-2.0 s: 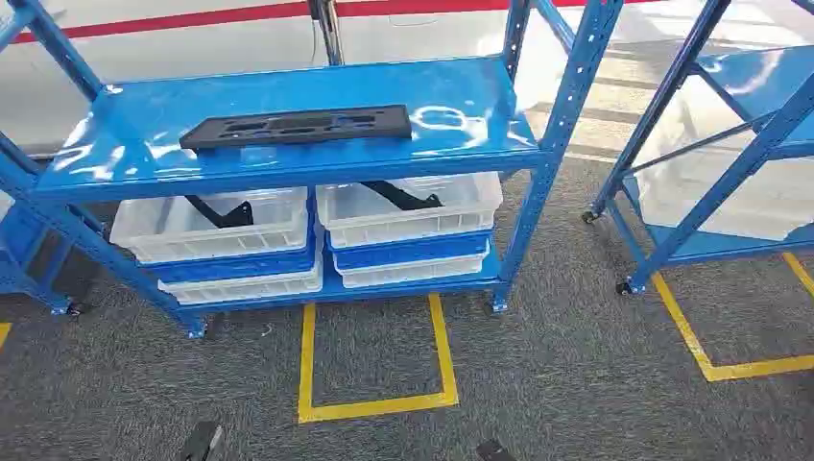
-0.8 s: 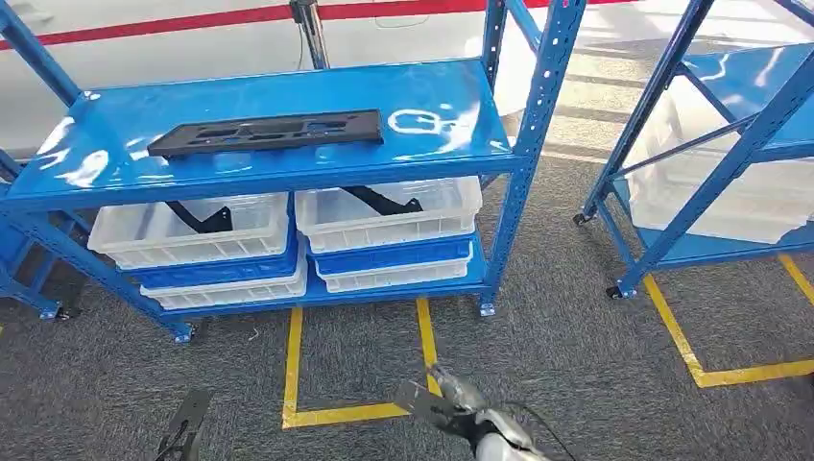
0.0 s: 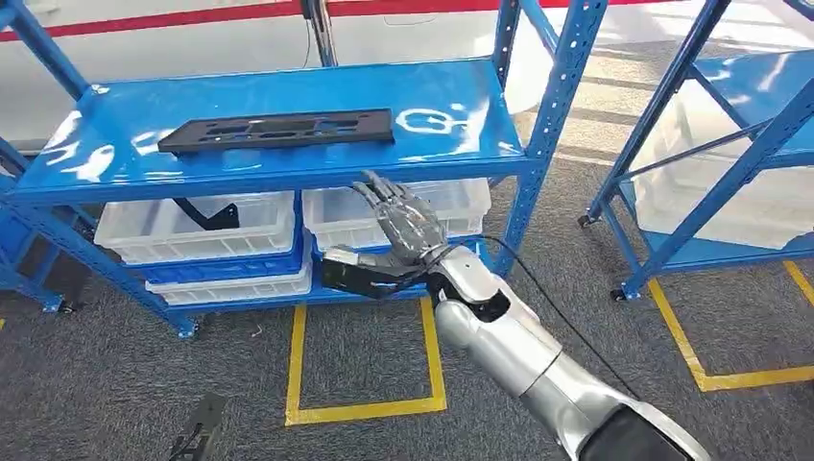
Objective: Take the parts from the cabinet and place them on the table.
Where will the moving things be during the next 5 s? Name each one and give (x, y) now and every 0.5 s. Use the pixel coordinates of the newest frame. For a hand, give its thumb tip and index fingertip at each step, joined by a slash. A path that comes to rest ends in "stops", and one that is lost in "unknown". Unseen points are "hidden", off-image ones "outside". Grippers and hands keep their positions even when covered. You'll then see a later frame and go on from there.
black plastic license plate bracket: (279, 131) (299, 129) (286, 134) (289, 154) (296, 177) (303, 199) (296, 234) (304, 261) (293, 281) (293, 285) (307, 273)
right robot hand: (326, 253)/(352, 183) (315, 243)/(333, 165) (312, 241)/(330, 155) (310, 244)/(326, 156) (308, 248)/(322, 159) (307, 252)/(317, 161) (311, 256)/(324, 161) (316, 287)/(317, 194) (328, 310)/(322, 225) (342, 311)/(340, 235) (352, 297)/(356, 228)

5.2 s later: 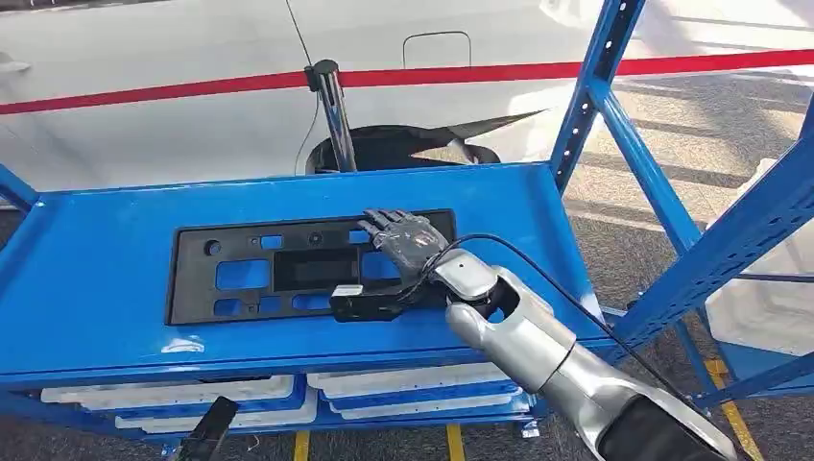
black plastic license plate bracket: (313, 267) (313, 227) (307, 189) (296, 140) (313, 99) (399, 227) (422, 240) (424, 248) (427, 265) (436, 308) (453, 339)
right robot hand: (355, 290)/(360, 223) (356, 254)/(360, 172) (372, 238)/(369, 138) (392, 233)/(395, 110) (411, 221)/(433, 81) (433, 207)/(502, 53) (454, 218)/(551, 34) (457, 221)/(554, 37) (453, 230)/(530, 50) (444, 267)/(451, 98) (459, 312)/(449, 143)

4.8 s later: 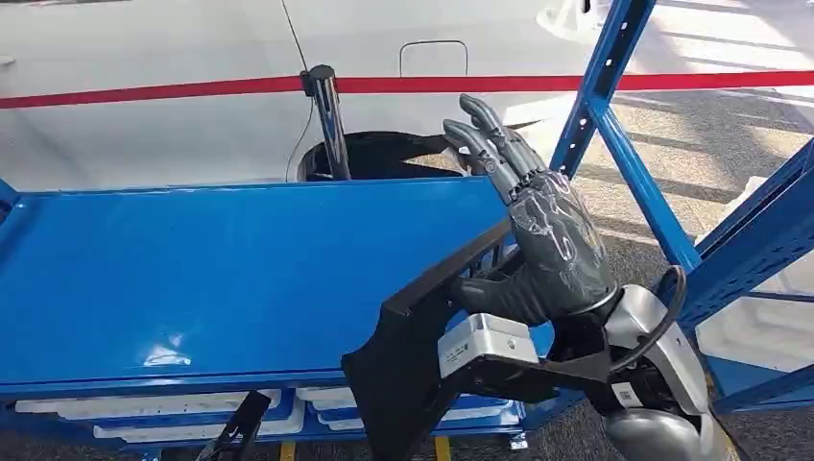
black plastic license plate bracket: (445, 331) (464, 350) (480, 361) (467, 377) (447, 396) (426, 414) (390, 406) (410, 395) (553, 369) (630, 331) (652, 308)
right robot hand: (453, 290)/(445, 124) (468, 344)/(455, 172) (454, 379)/(427, 229) (450, 380)/(416, 219) (449, 373)/(409, 192) (448, 365)/(402, 164) (426, 356)/(404, 160) (458, 325)/(441, 136) (579, 261)/(541, 99) (691, 206)/(566, 0) (771, 236)/(698, 0)

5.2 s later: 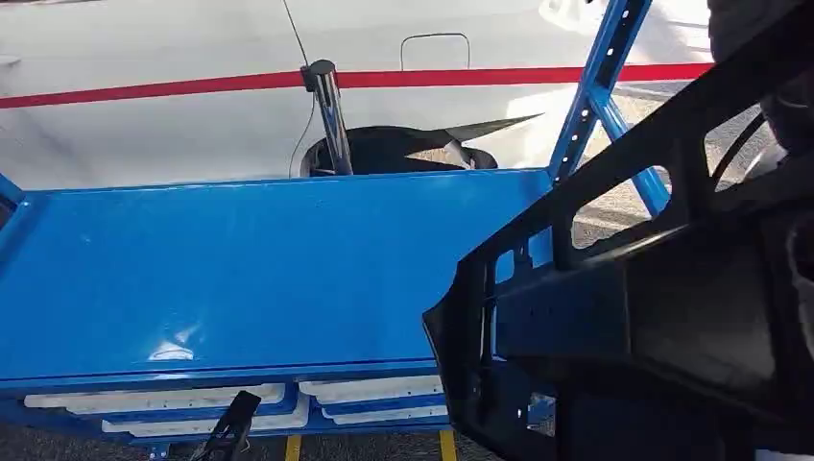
black plastic license plate bracket: (661, 299) (687, 278) (668, 274) (680, 293) (661, 318) (680, 325) (684, 330) stops
right robot hand: (804, 248)/(750, 0) outside outside outside outside outside outside (812, 248)/(725, 0) stops

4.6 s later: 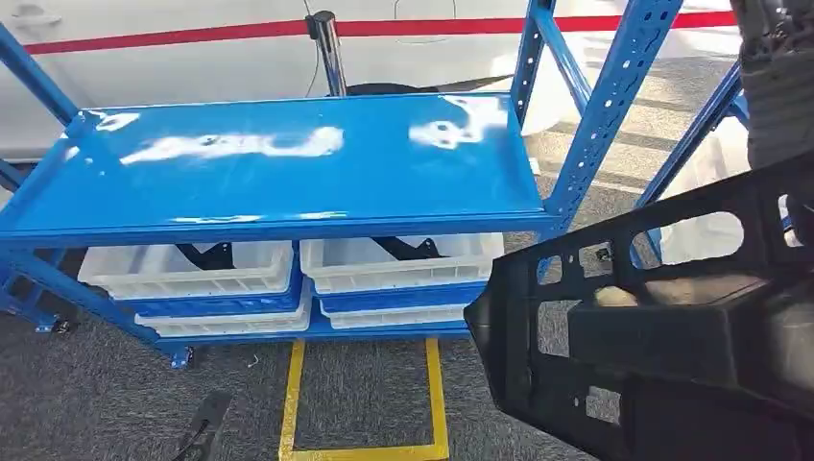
black plastic license plate bracket: (687, 334) (683, 332) (677, 332) (675, 351) (691, 380) (705, 386) (722, 361) (736, 341) (750, 325) (759, 326) (768, 328)
right robot hand: (812, 248)/(728, 0) (812, 245)/(726, 0) (812, 245)/(723, 0) (812, 278)/(729, 6) (812, 322)/(768, 23) outside outside outside outside outside outside

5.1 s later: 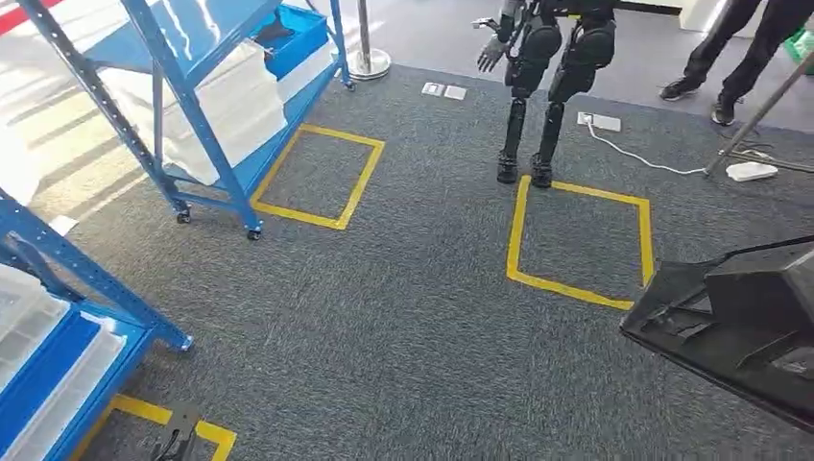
black plastic license plate bracket: (769, 329) (754, 333) (751, 333) (752, 332) (744, 331) (716, 343) (730, 339) (707, 354) (715, 349) (712, 357) (725, 344)

